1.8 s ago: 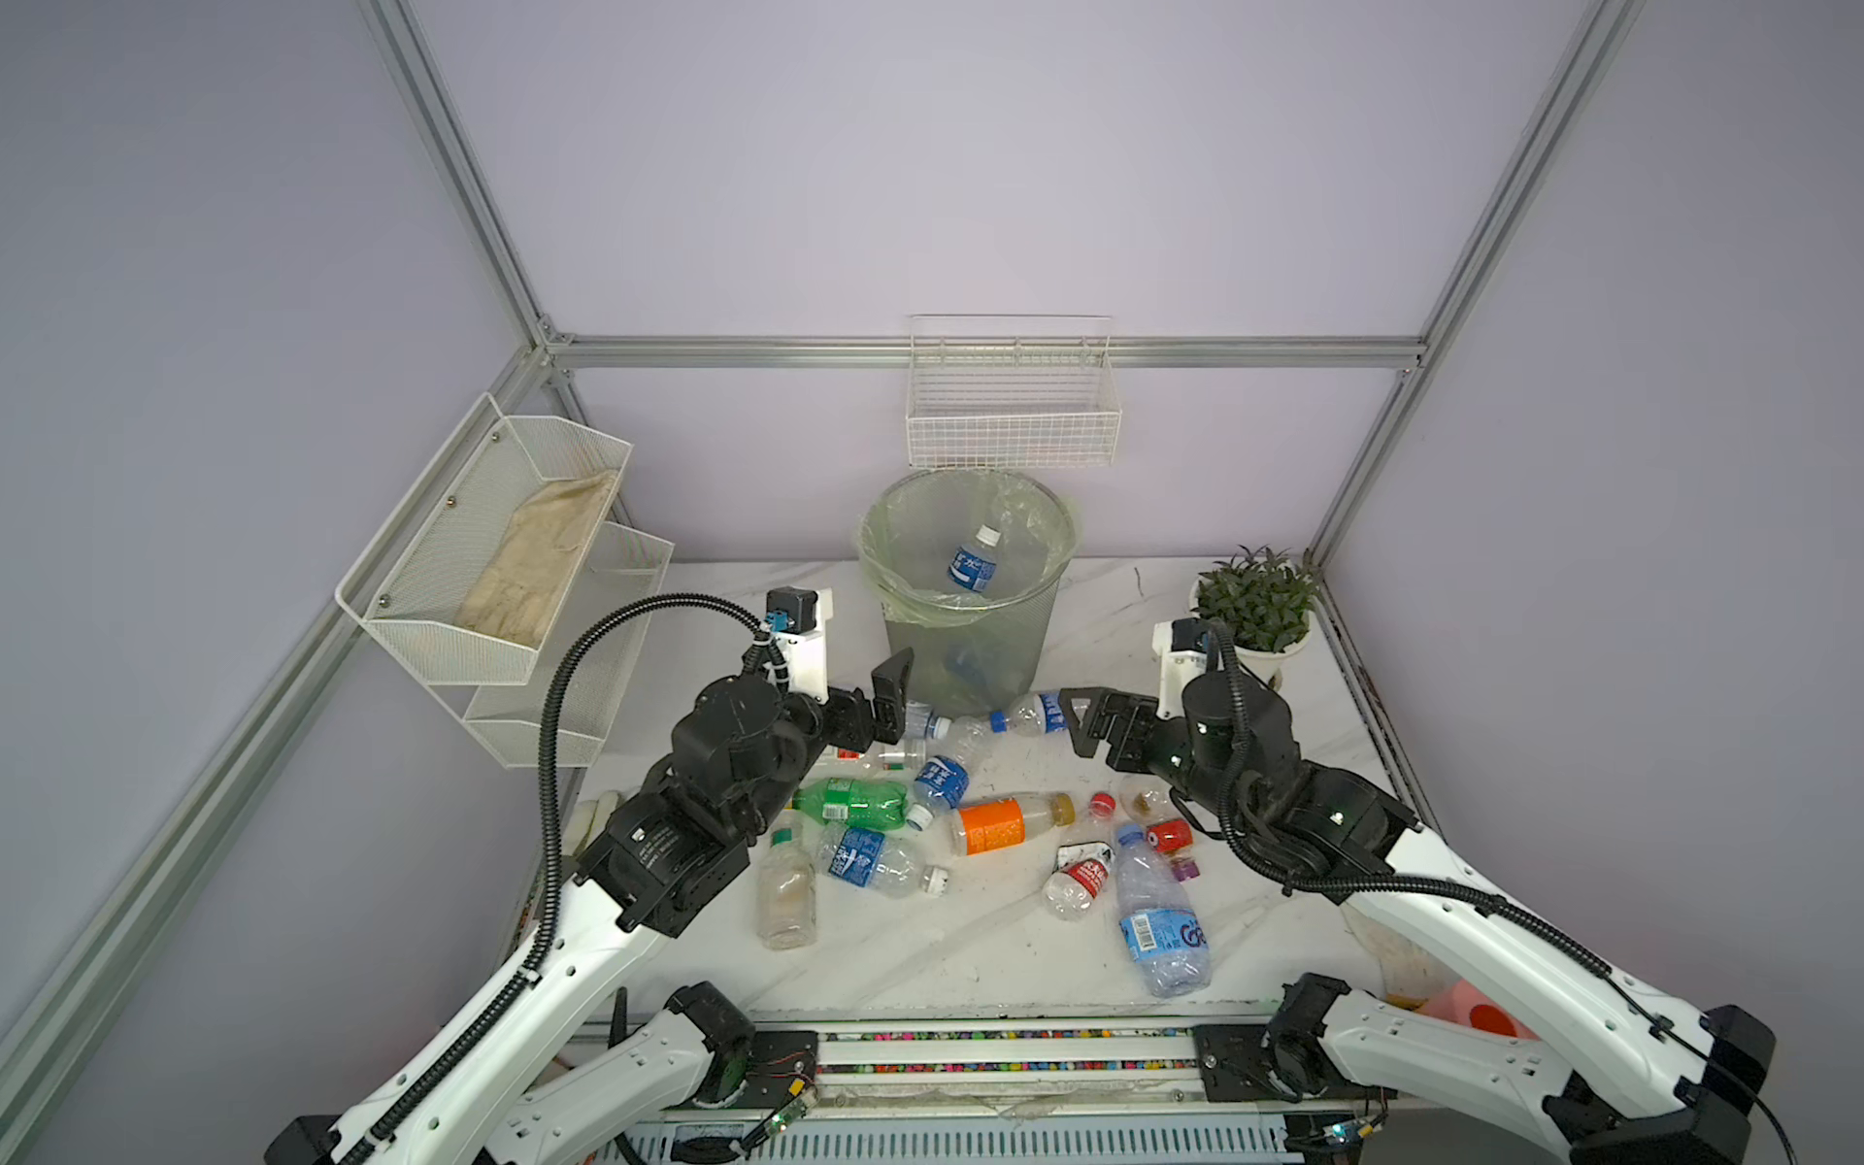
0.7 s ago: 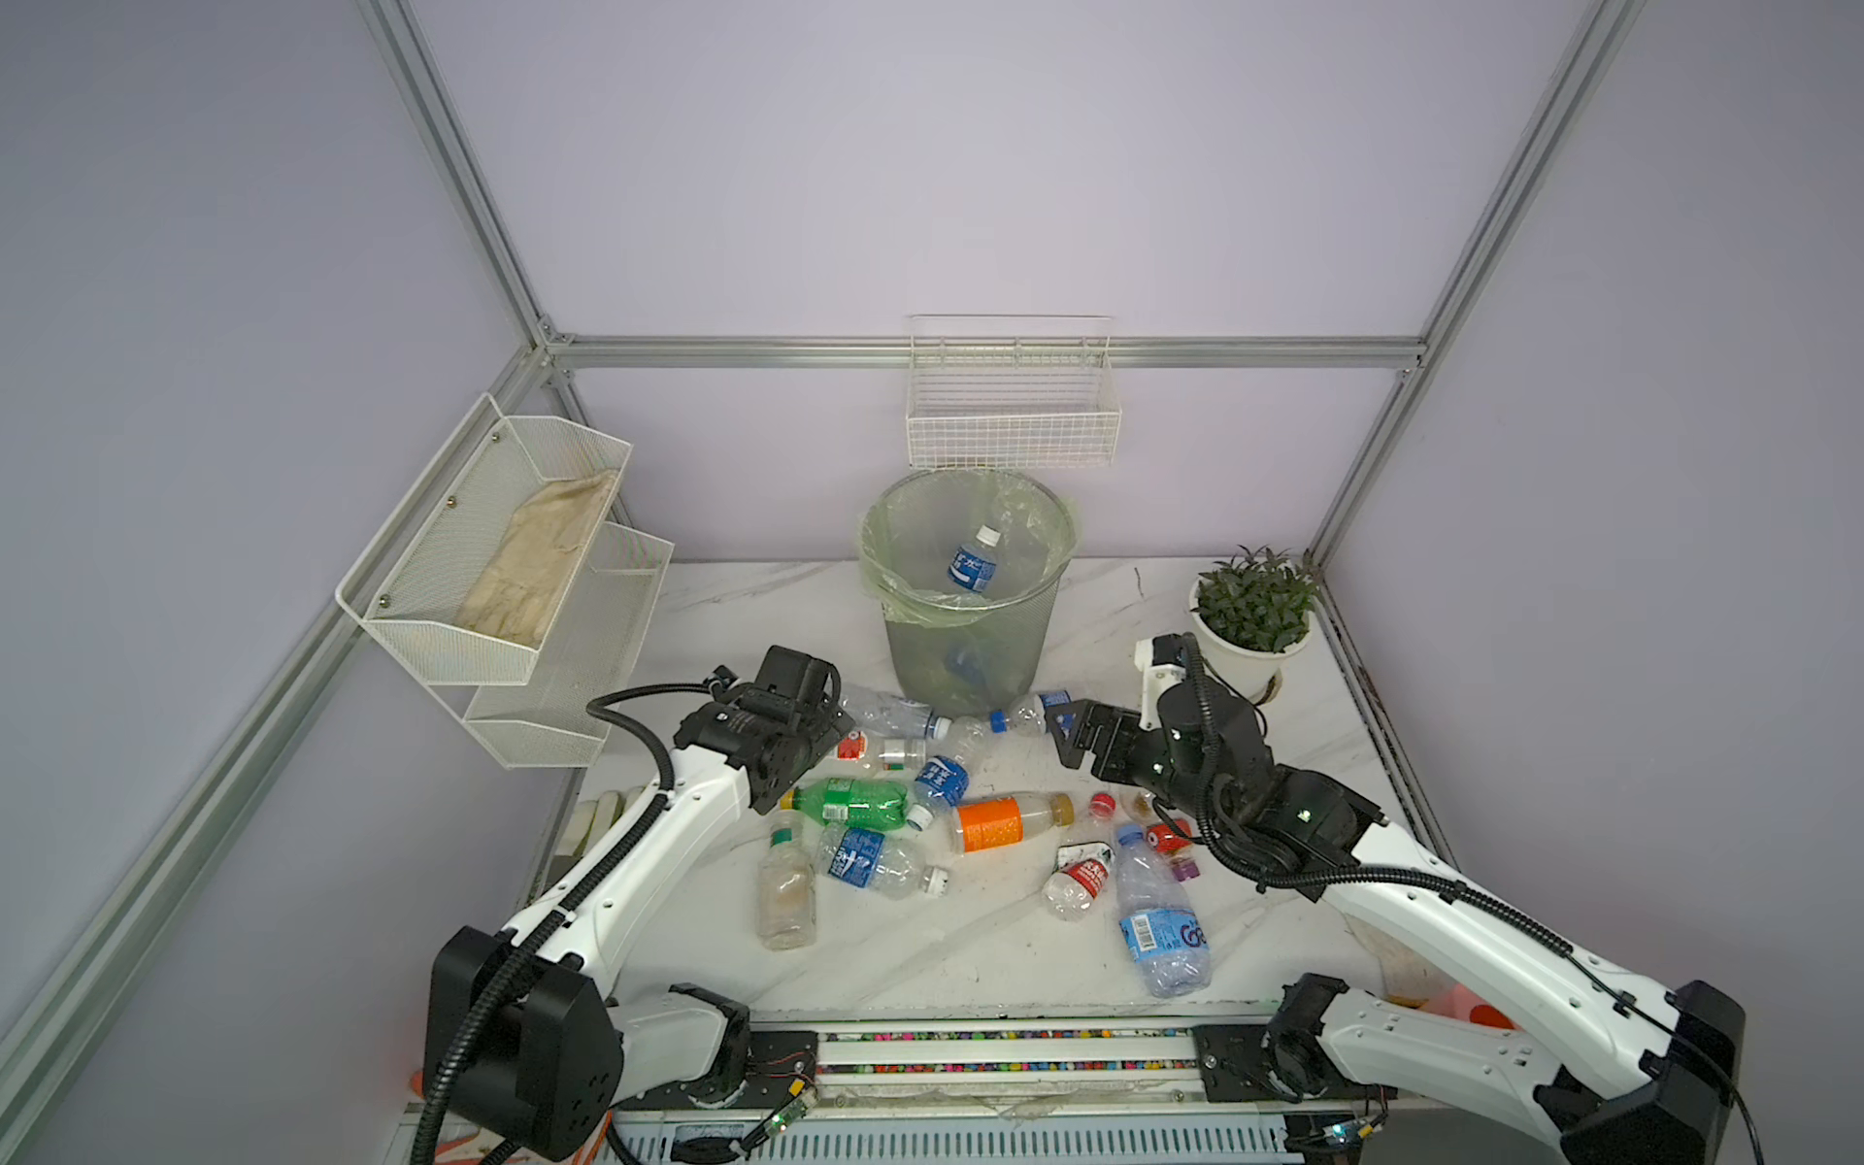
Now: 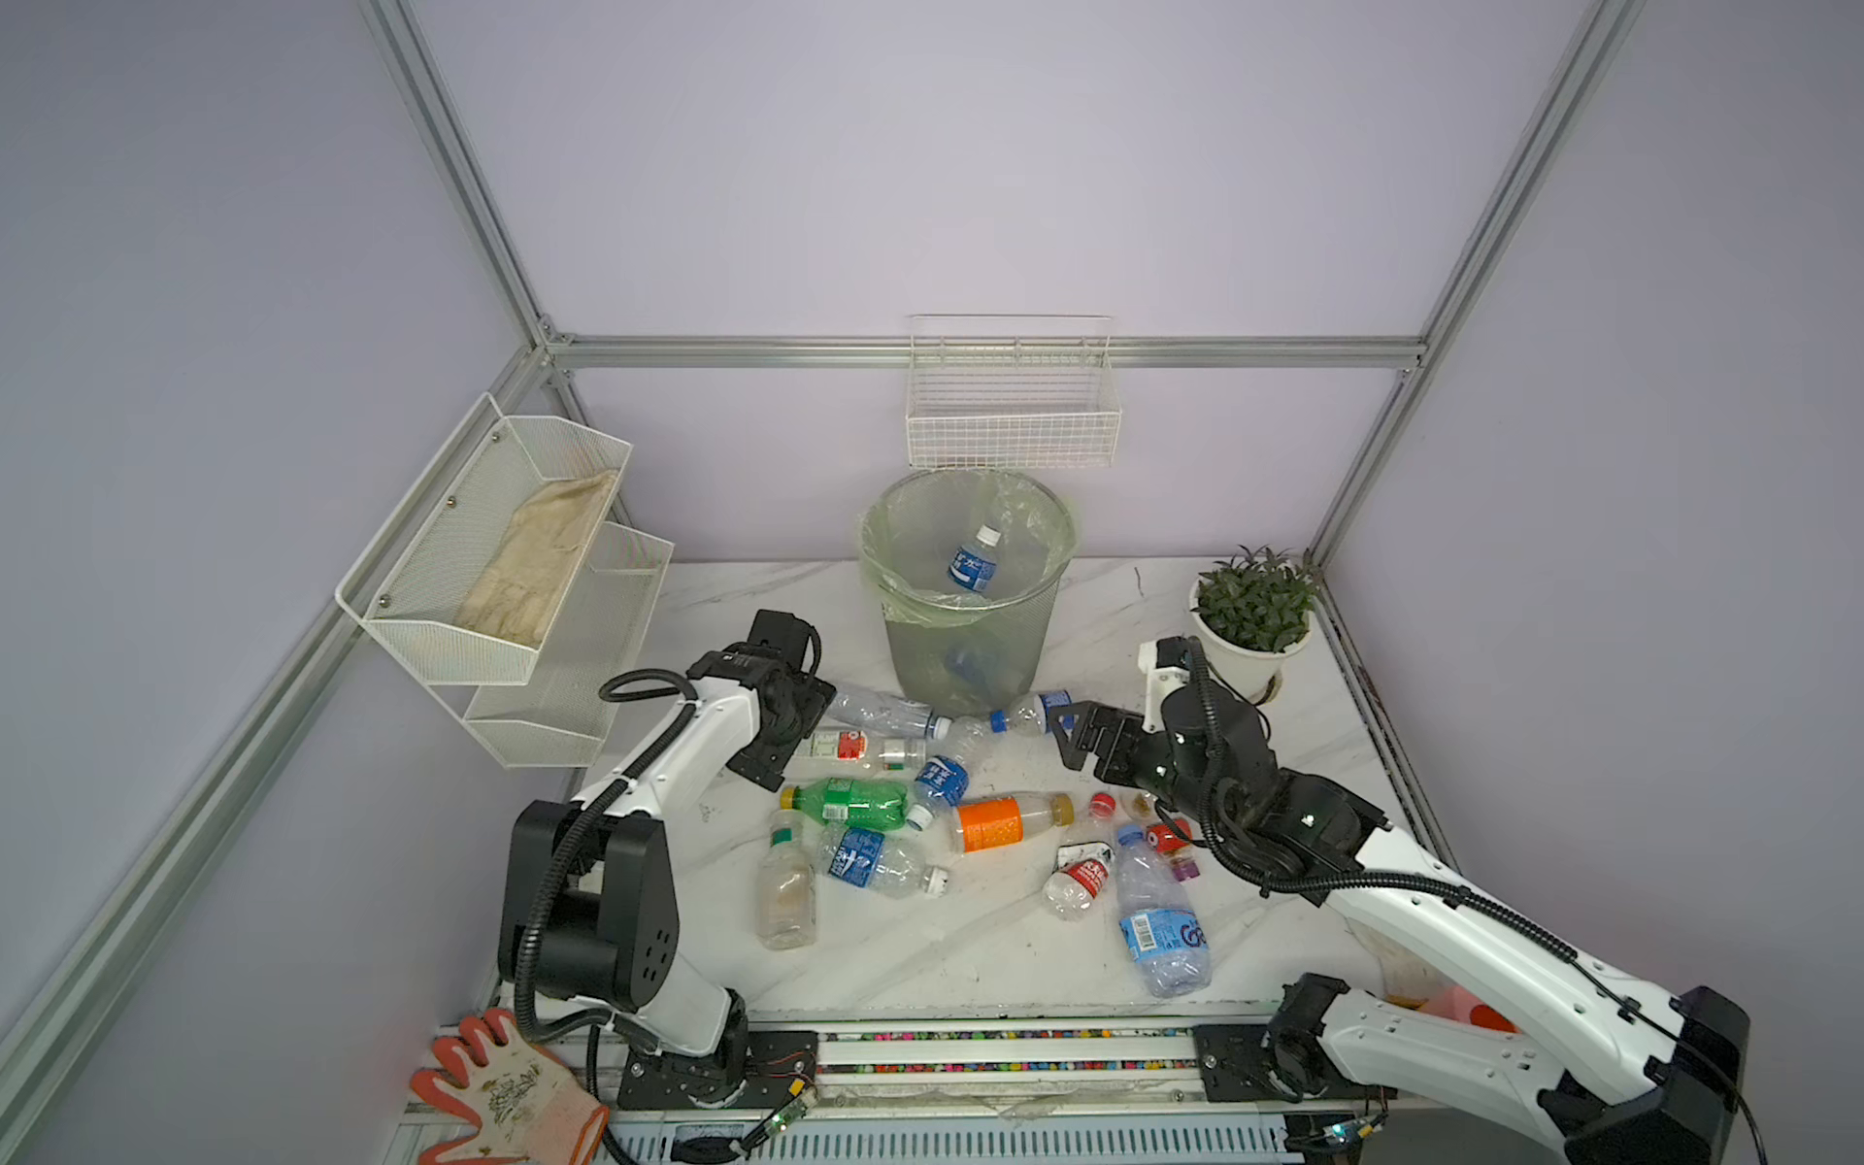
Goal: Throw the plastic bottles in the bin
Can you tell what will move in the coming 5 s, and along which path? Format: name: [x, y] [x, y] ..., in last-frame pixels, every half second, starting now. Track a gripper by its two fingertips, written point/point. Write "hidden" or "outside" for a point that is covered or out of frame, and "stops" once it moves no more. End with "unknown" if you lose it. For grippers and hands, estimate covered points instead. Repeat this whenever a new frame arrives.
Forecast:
clear square bottle with red label: [868, 751] [868, 751] [868, 751] [863, 756] [858, 759] [844, 739] [797, 671] [776, 609] [781, 565] [785, 551] [839, 523]
robot's left gripper: [775, 773]/[813, 707] [778, 781]/[810, 720] [782, 783]/[809, 730] [786, 778]/[808, 733] [789, 771]/[806, 737] [786, 752]/[801, 718] [735, 696]/[749, 658] [679, 553]/[704, 532] [721, 521]/[749, 517] [726, 500]/[756, 506] [792, 471]/[820, 472]

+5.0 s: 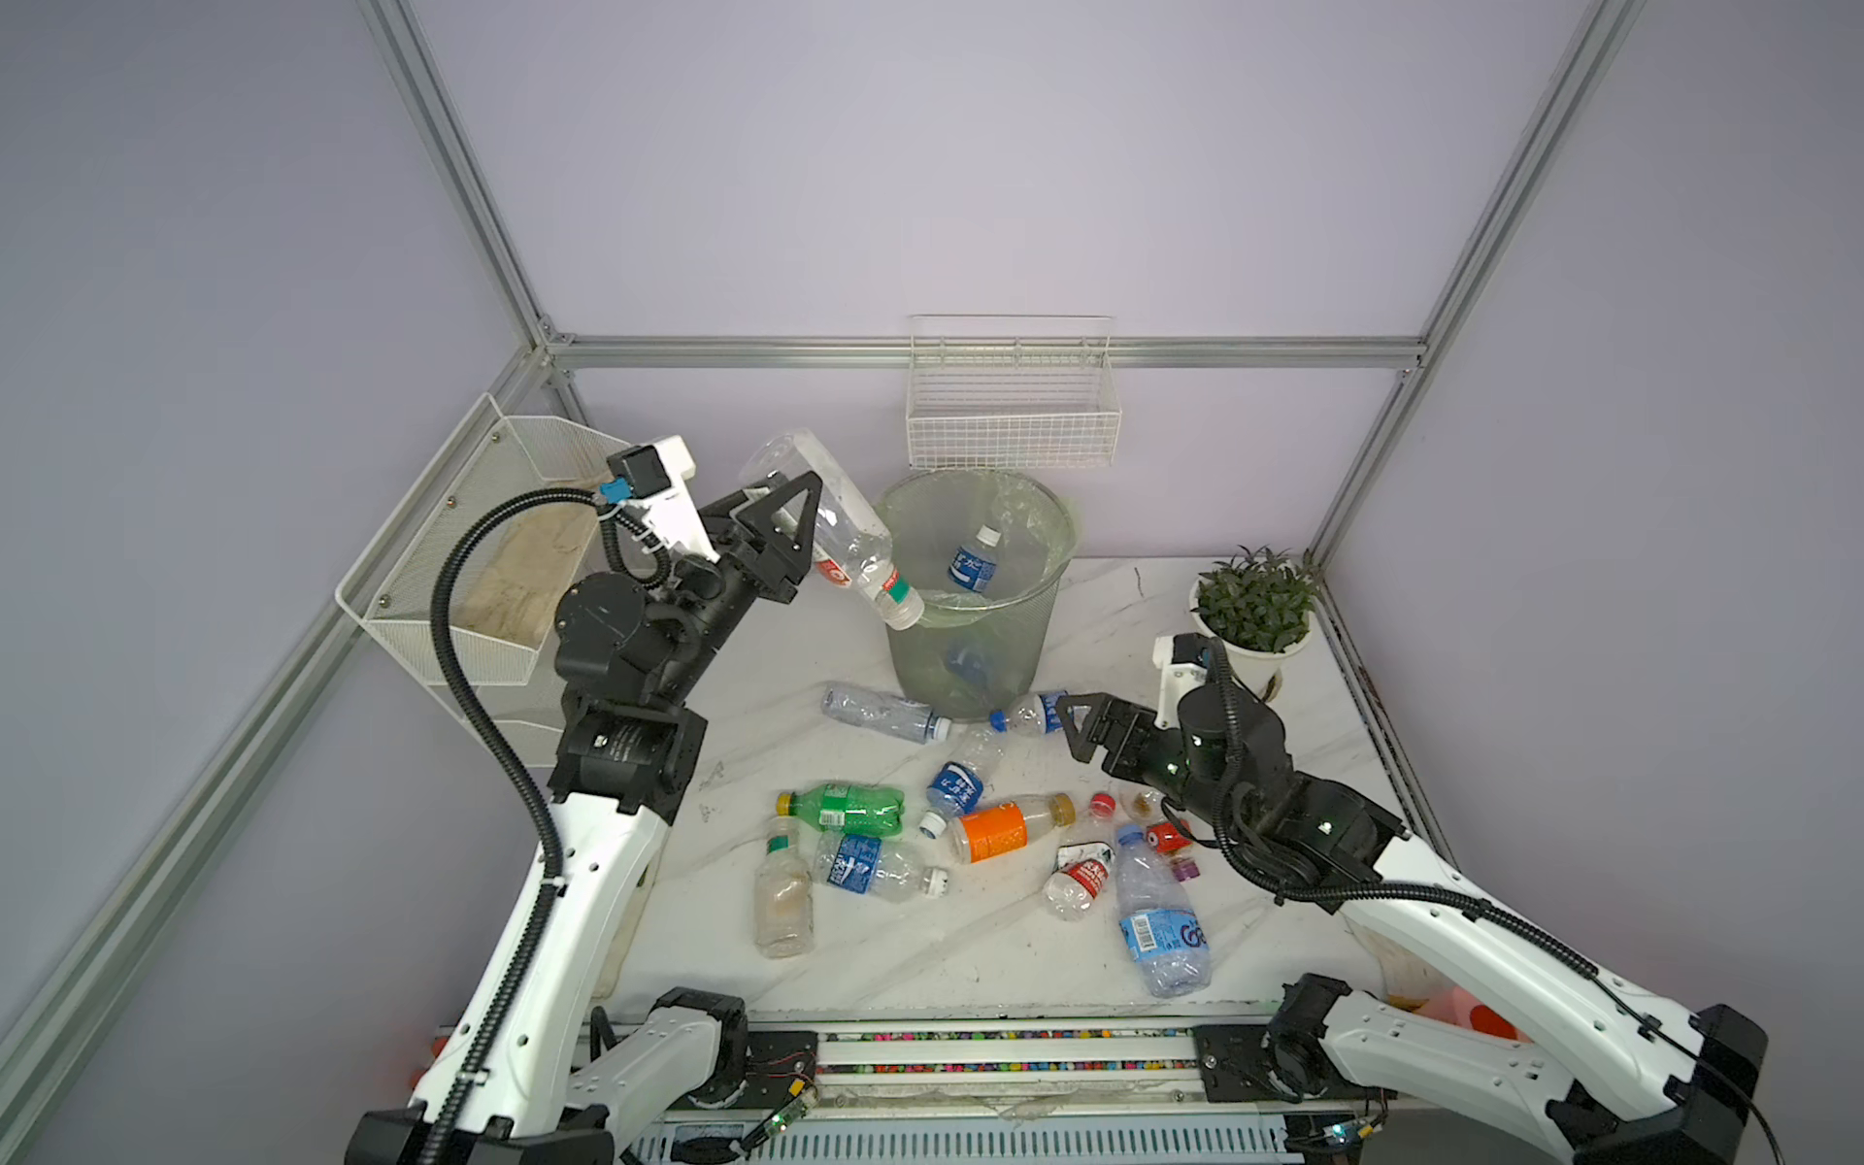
clear square bottle with red label: [833, 524] [929, 513] hidden hidden hidden hidden hidden hidden hidden hidden hidden
robot's left gripper: [785, 476]/[813, 477] [872, 416]/[947, 423] [850, 359]/[951, 394] [839, 405]/[942, 447] [817, 530]/[911, 561] [789, 652]/[875, 666] [789, 731]/[867, 729] [785, 791]/[852, 756] [799, 735]/[853, 682] [815, 721]/[861, 663] [828, 727]/[869, 669]
robot's right gripper: [1059, 702]/[1116, 720] [1096, 696]/[1149, 716] [1086, 702]/[1142, 722] [1078, 705]/[1135, 725] [1060, 714]/[1120, 733] [1044, 720]/[1104, 738] stops

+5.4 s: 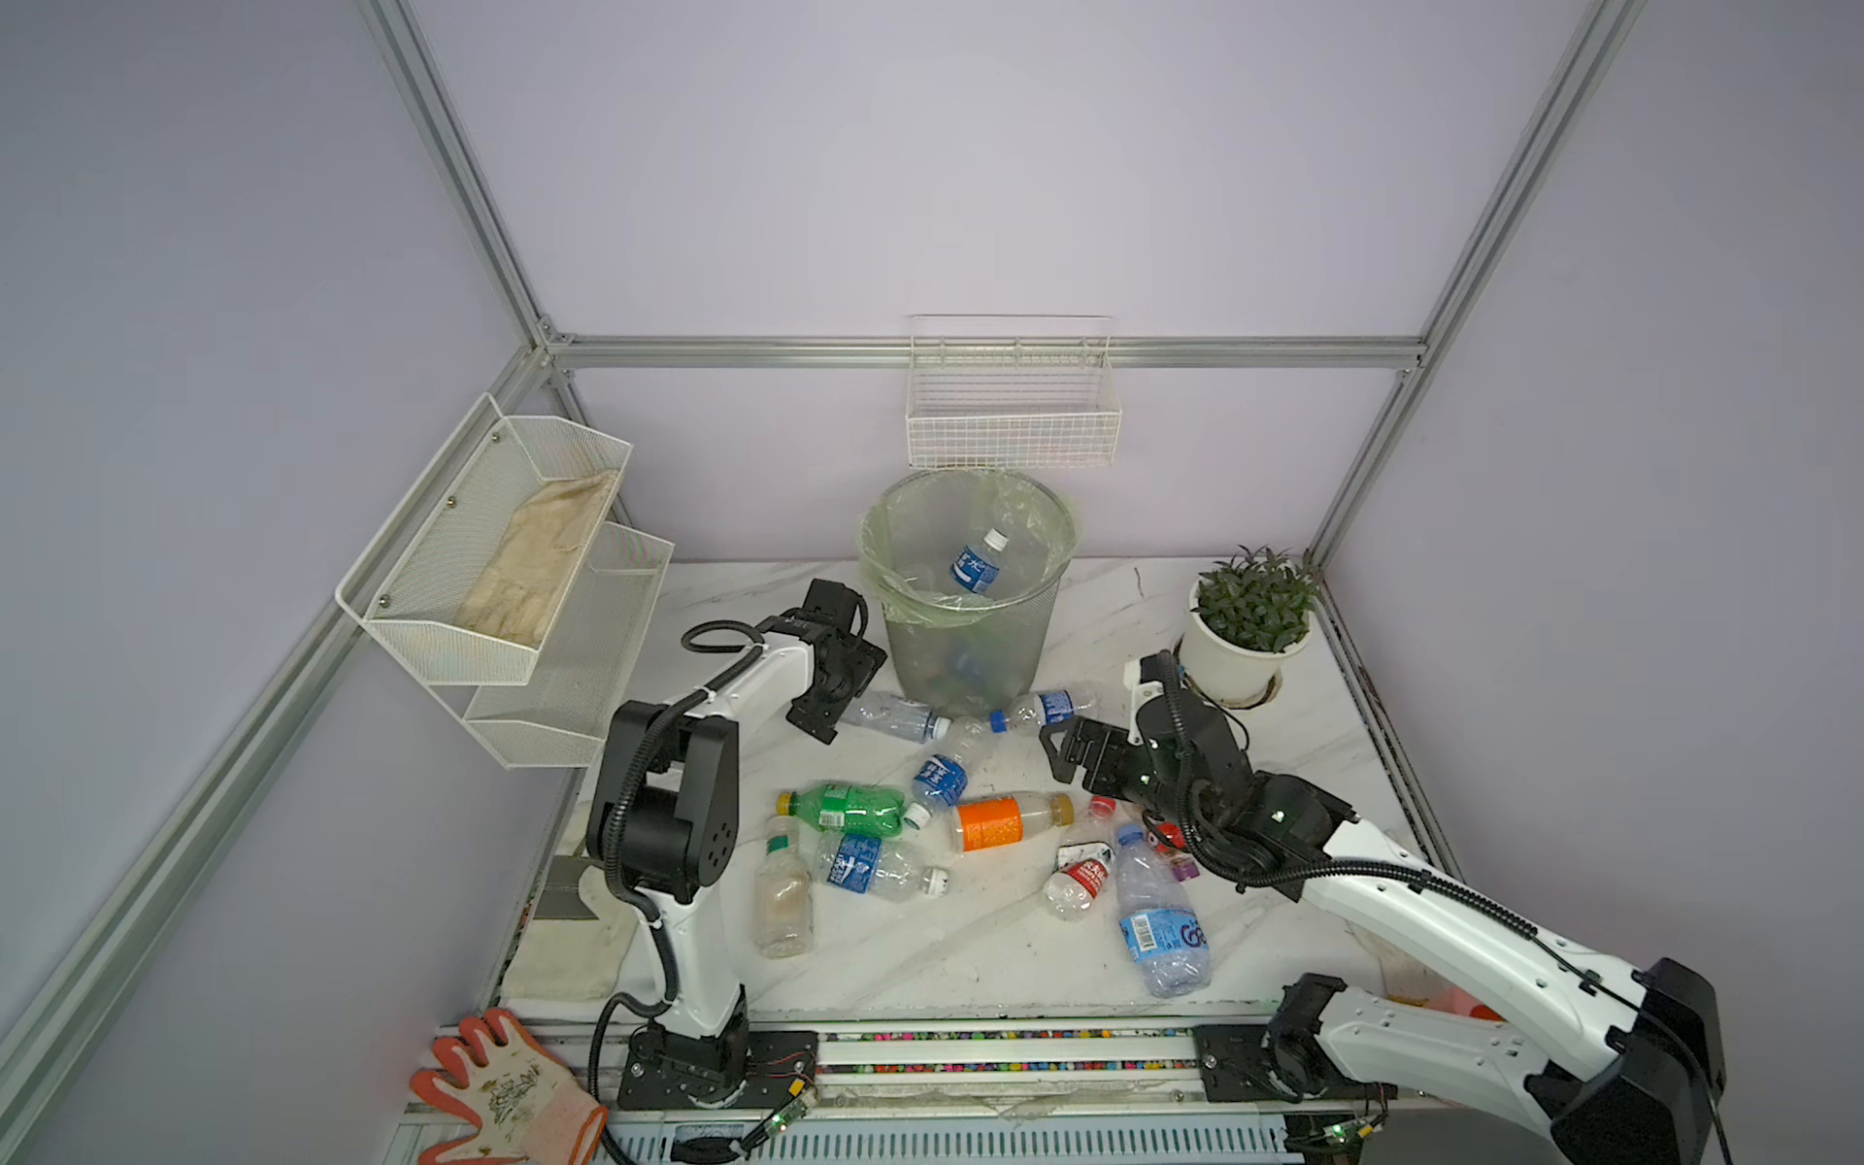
clear bottle with purple label: [882, 714] [882, 714] [879, 720] [862, 675] [809, 583] [782, 551] [785, 548] [840, 549] [917, 563] hidden hidden
robot's left gripper: [833, 726]/[869, 668] [842, 737]/[870, 691] [845, 719]/[854, 703] [825, 670]/[834, 652] [763, 547]/[780, 532] [753, 507]/[779, 514] [772, 500]/[798, 513] [828, 457]/[854, 468] [958, 391]/[1033, 410] [868, 351]/[968, 381] [829, 441]/[925, 478]

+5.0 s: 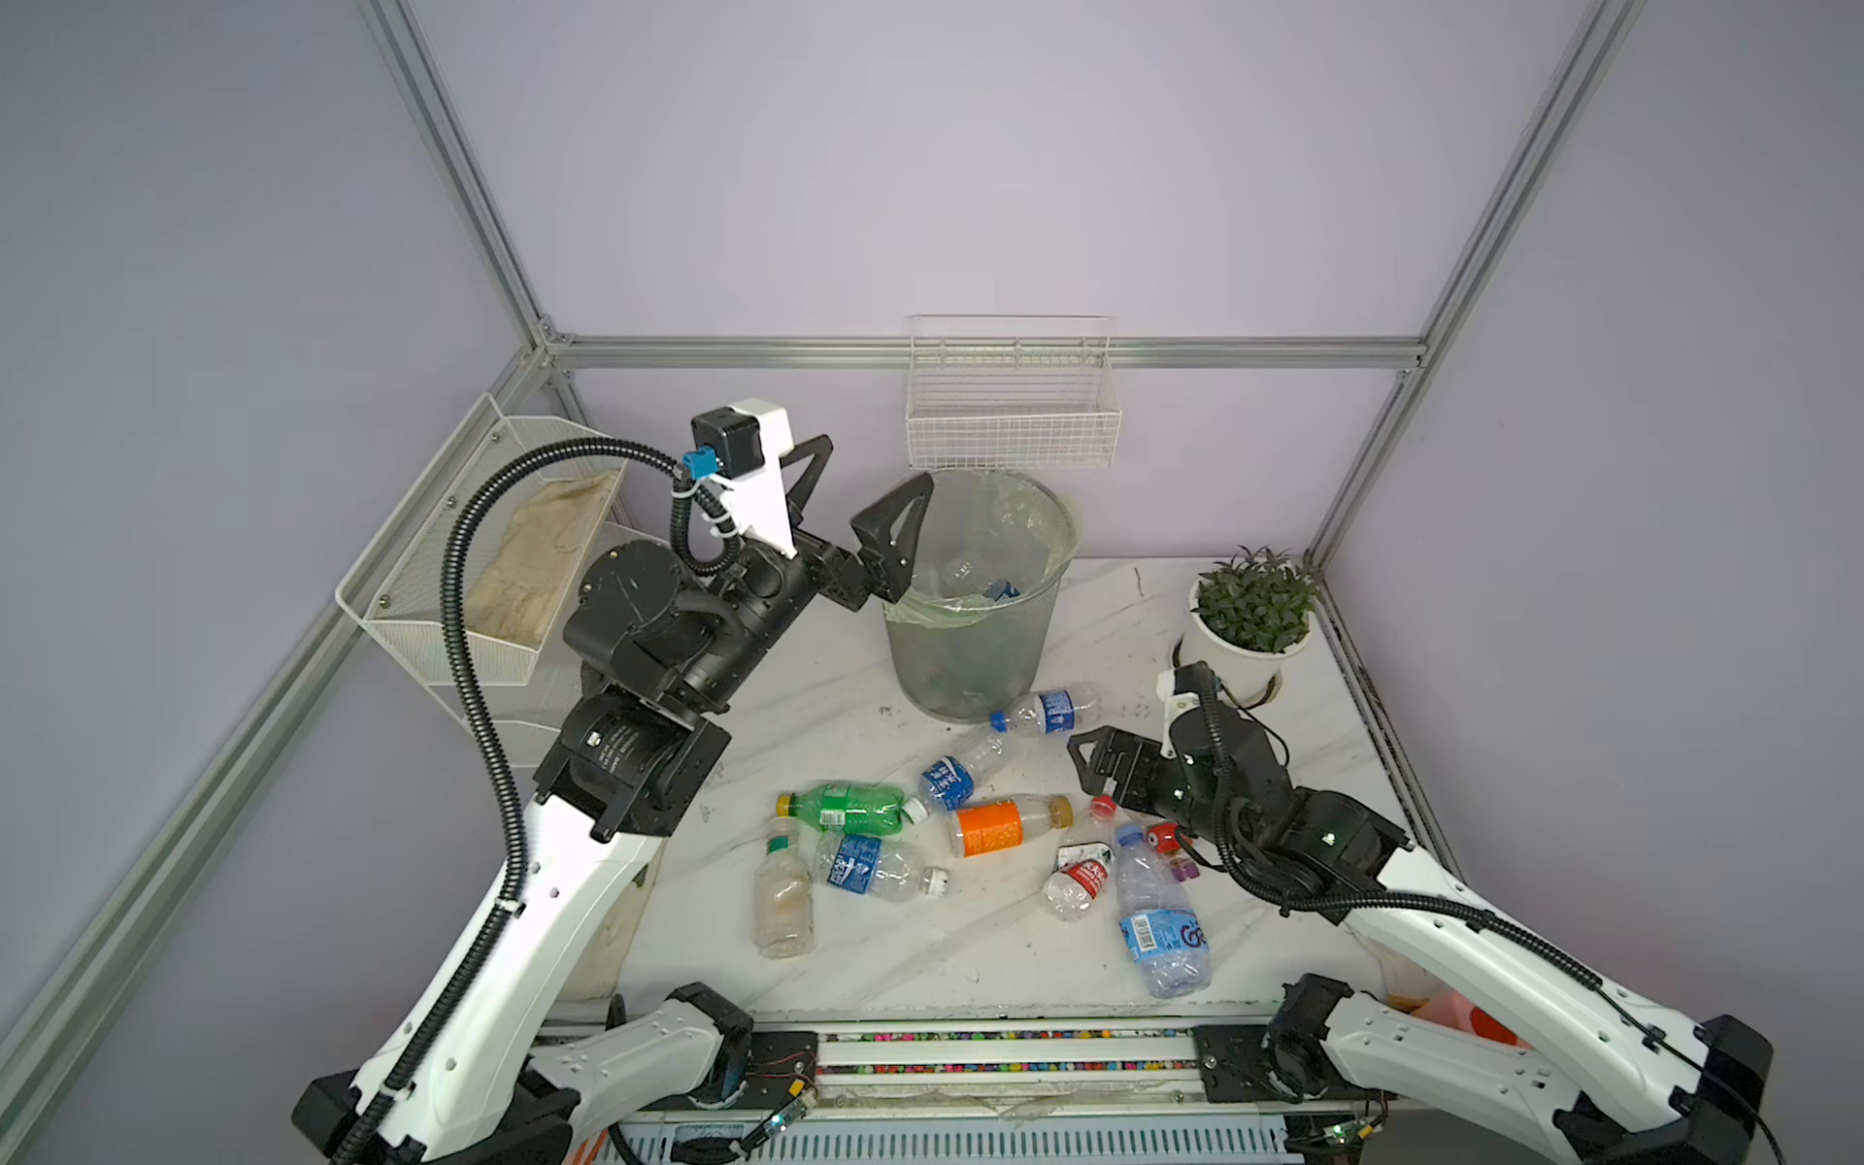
large light-blue water bottle: [1159, 915] [1159, 915] [1159, 915] [1156, 915] [1139, 917] [1139, 904] [1118, 860] [1100, 793] [1093, 715] [1128, 662] [1128, 632]
robot's left gripper: [829, 442]/[925, 478] [821, 558]/[908, 594] [812, 595]/[898, 629] [799, 613]/[886, 645] [771, 620]/[862, 654] [757, 625]/[850, 656] [770, 674]/[857, 702] [761, 704]/[846, 729] [761, 713]/[845, 736] [766, 723]/[848, 744] [772, 728]/[852, 748]
robot's right gripper: [1072, 741]/[1135, 761] [1121, 821]/[1197, 847] [1128, 869]/[1208, 883] [1108, 877]/[1187, 887] [1096, 884]/[1167, 893] [1109, 869]/[1148, 877] [1087, 818]/[1121, 825] [1072, 744]/[1099, 748] [1070, 662]/[1094, 663] [1106, 611]/[1128, 607] [1149, 588]/[1170, 581]

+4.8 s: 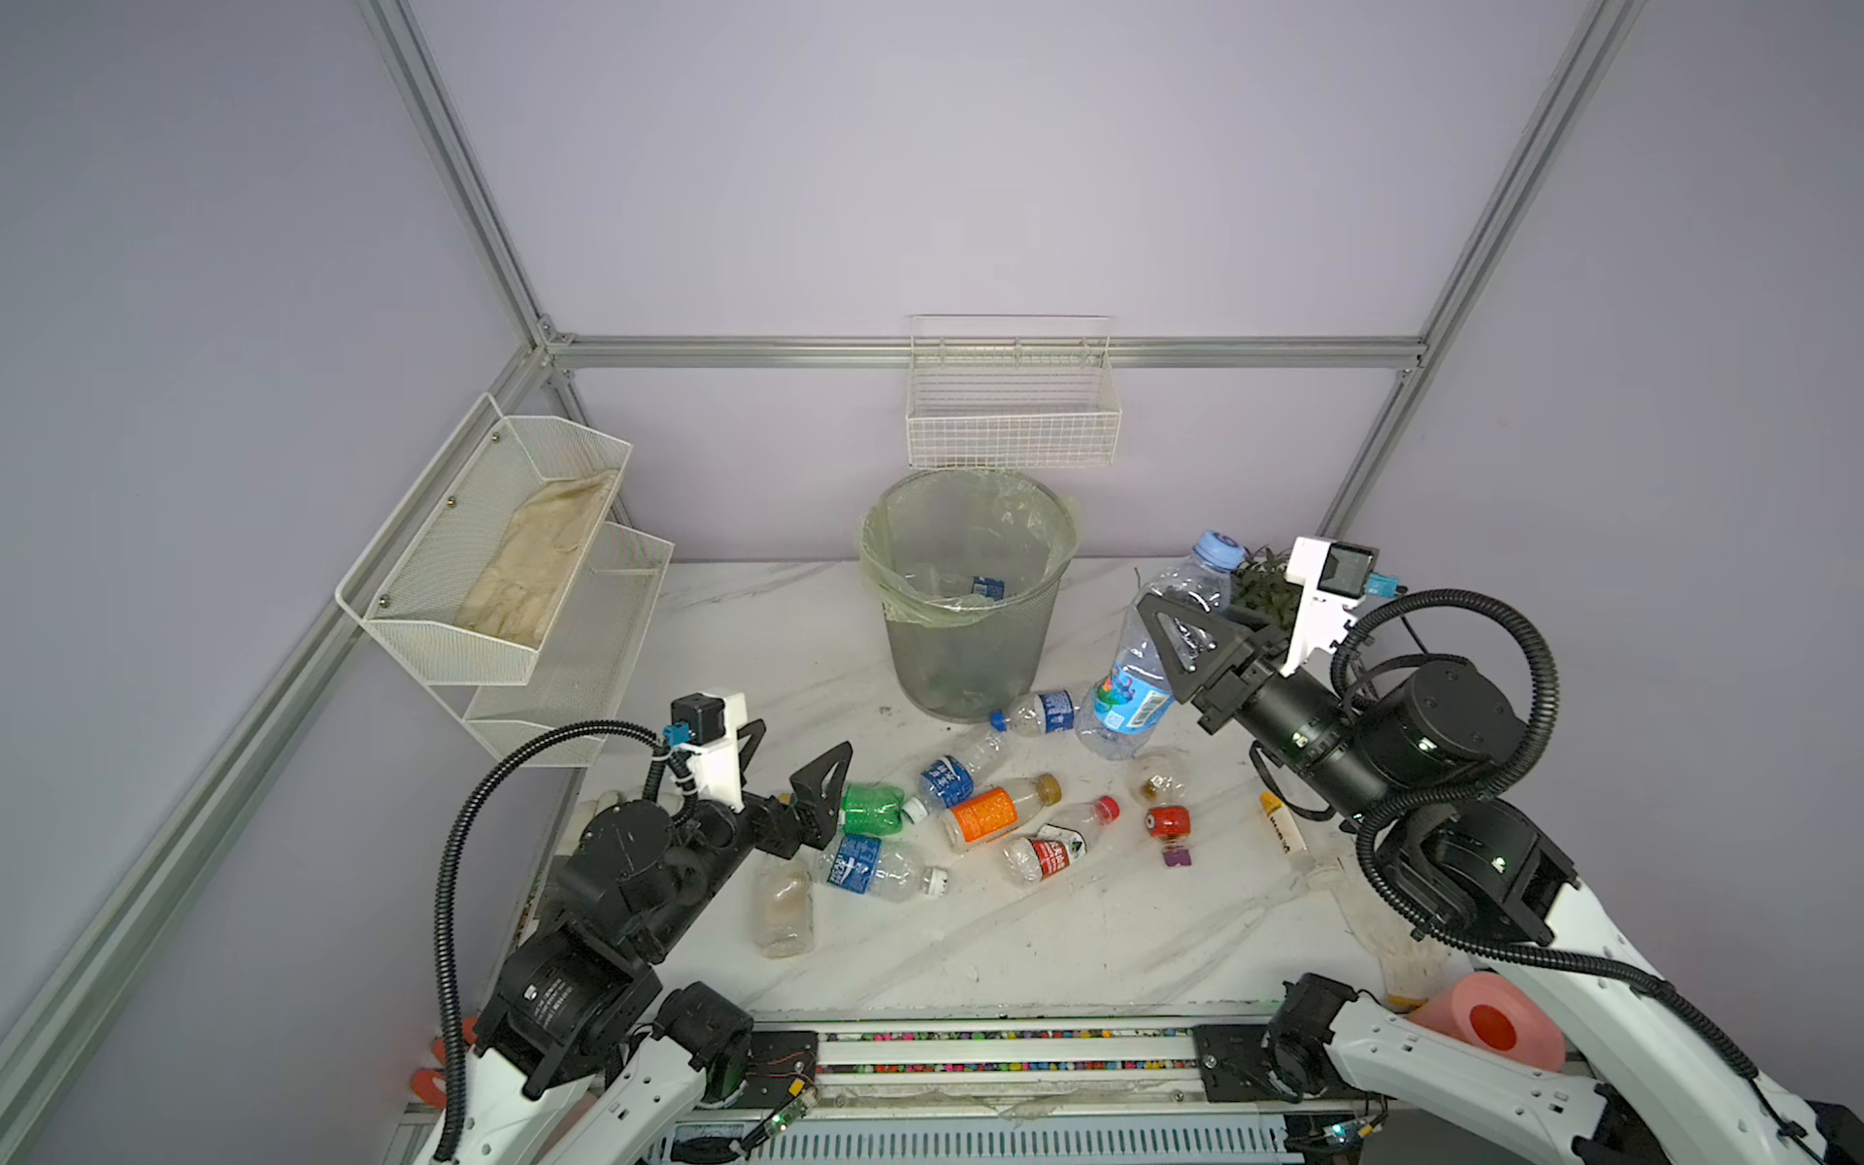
large light-blue water bottle: [1159, 647] [1092, 615] [1025, 583] [964, 562] stops
robot's left gripper: [769, 724]/[850, 746] [774, 729]/[853, 750] [778, 733]/[855, 755] [785, 742]/[862, 763] [808, 746]/[882, 766] [836, 753]/[905, 770] [792, 801]/[868, 785] [748, 863]/[821, 827] [750, 904]/[816, 861] [762, 904]/[809, 870] [770, 894]/[808, 865]
robot's right gripper: [1141, 601]/[1161, 594] [1116, 539]/[1140, 535] [987, 445]/[1030, 444] [1024, 471]/[1097, 471] [1063, 515]/[1133, 521] [1112, 579]/[1181, 594] [1116, 605]/[1185, 622] [1119, 622]/[1187, 639] [1119, 630]/[1186, 648] stops

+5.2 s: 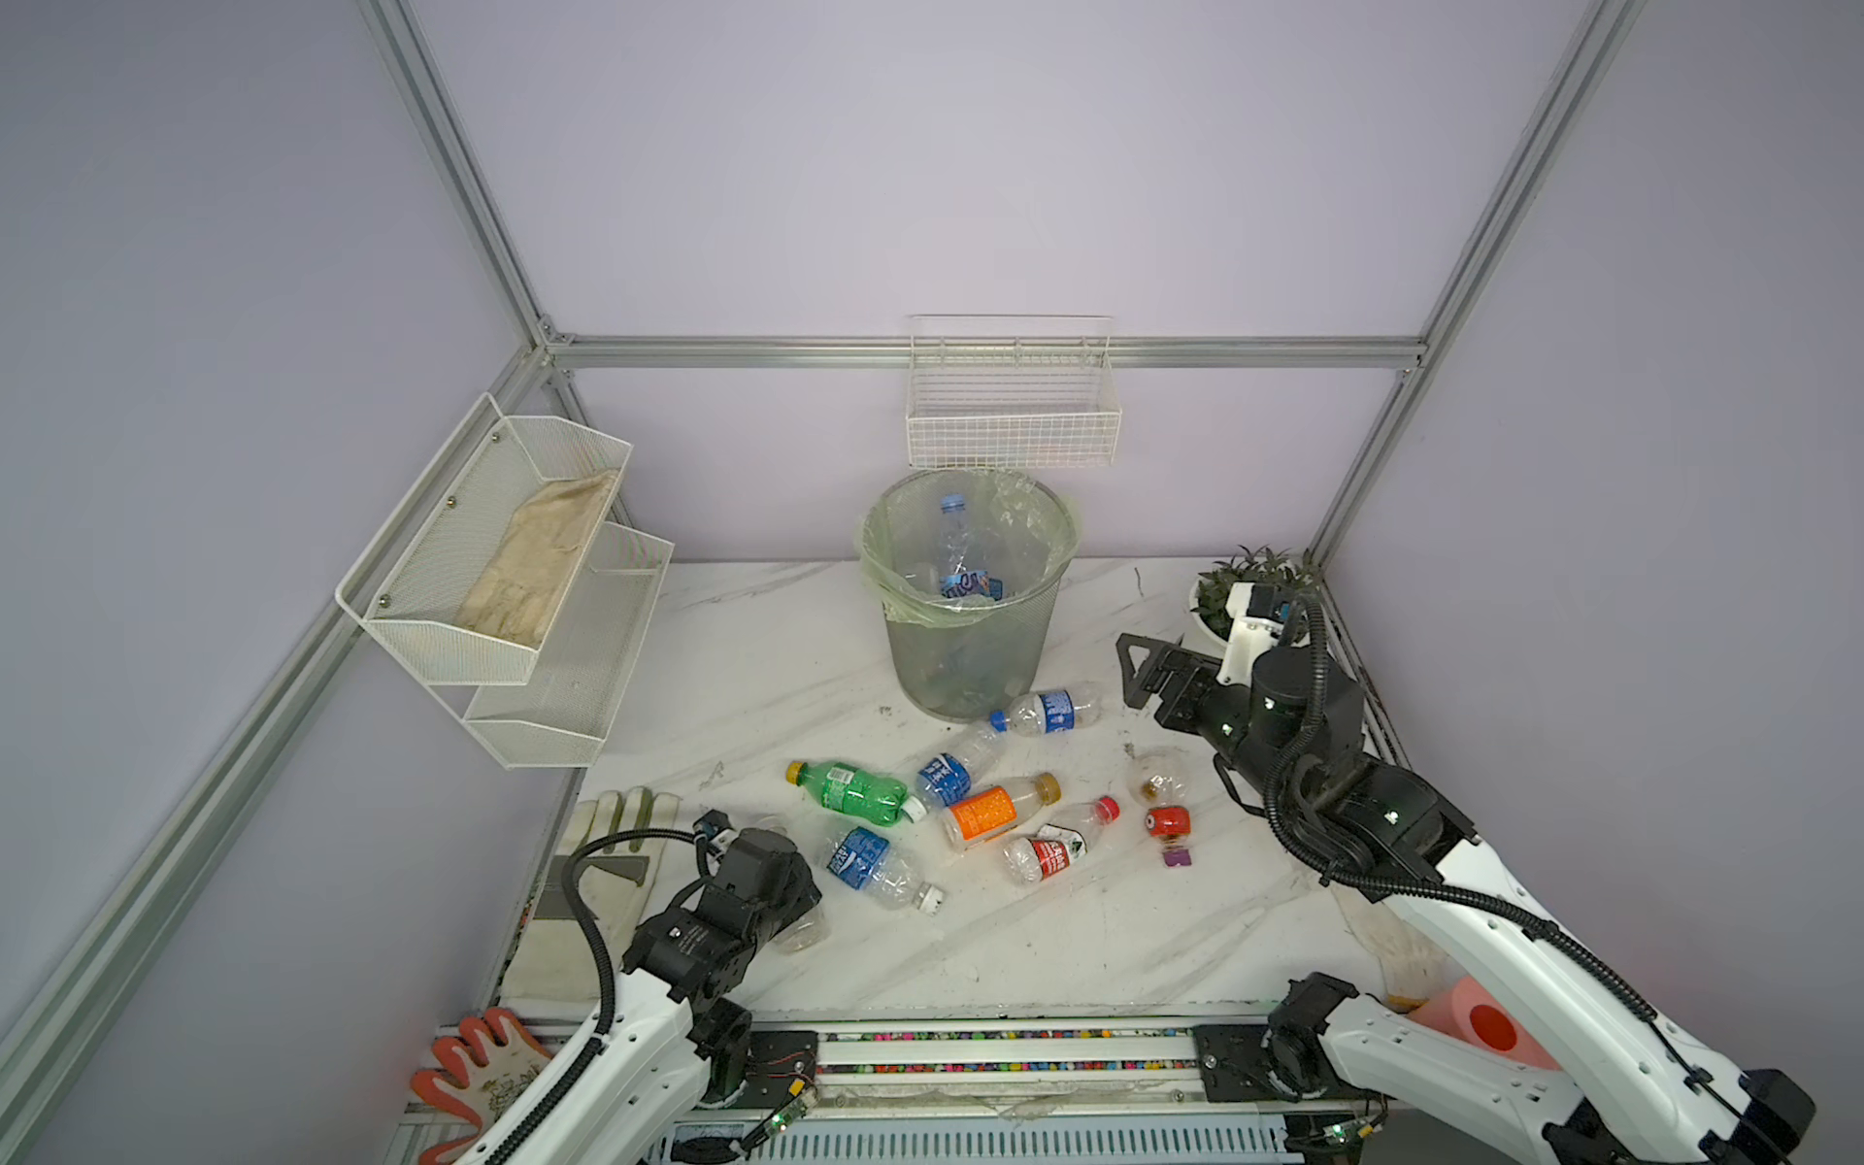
clear square bottle with green neck band: [783, 888] [775, 856] [771, 813] [785, 715] [822, 574] [885, 441] [976, 540] hidden hidden hidden hidden
robot's left gripper: [767, 898]/[804, 871] [760, 871]/[796, 844] [758, 825]/[793, 802] [767, 724]/[804, 708] [805, 587]/[845, 579] [859, 435]/[902, 434] [940, 468]/[1016, 471] [845, 384]/[949, 406] [835, 567]/[922, 590] [812, 686]/[890, 698] [781, 742]/[857, 750]
robot's right gripper: [1121, 639]/[1187, 659] [1125, 644]/[1190, 665] [1125, 654]/[1189, 675] [1123, 657]/[1186, 679] [1123, 657]/[1186, 678] [1123, 657]/[1186, 679] [1130, 660]/[1192, 682] [1129, 664]/[1193, 687] [1128, 675]/[1199, 702] [1143, 695]/[1214, 730] [1145, 751]/[1215, 785]

